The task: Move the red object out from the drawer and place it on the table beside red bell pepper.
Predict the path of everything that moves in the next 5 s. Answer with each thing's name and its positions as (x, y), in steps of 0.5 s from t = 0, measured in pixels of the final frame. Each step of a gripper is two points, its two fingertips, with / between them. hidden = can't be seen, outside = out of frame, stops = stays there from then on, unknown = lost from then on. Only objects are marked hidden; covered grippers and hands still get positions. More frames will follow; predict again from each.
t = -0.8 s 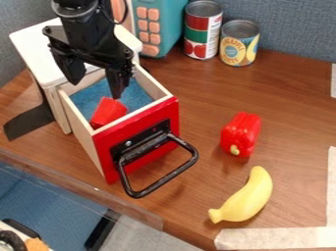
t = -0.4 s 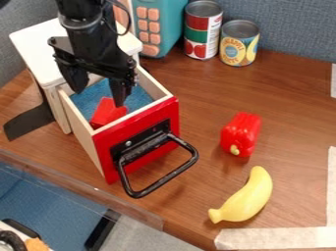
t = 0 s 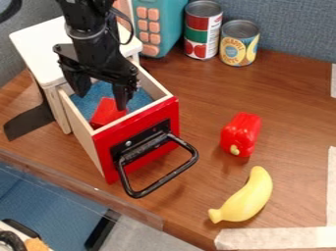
red hexagonal block: (108, 115) (108, 115) (108, 115) (107, 115) (113, 103) (130, 71) (153, 39) (189, 51) (213, 63) (219, 76) (226, 90)
black robot gripper: (82, 96)/(121, 110) (84, 103)/(123, 115) (86, 110)/(125, 120) (88, 114)/(124, 124) (96, 100)/(129, 110) (113, 68)/(148, 77) (135, 36)/(171, 46) (172, 47)/(205, 56) (197, 57)/(229, 66) (203, 66)/(237, 76) (208, 75)/(245, 86)

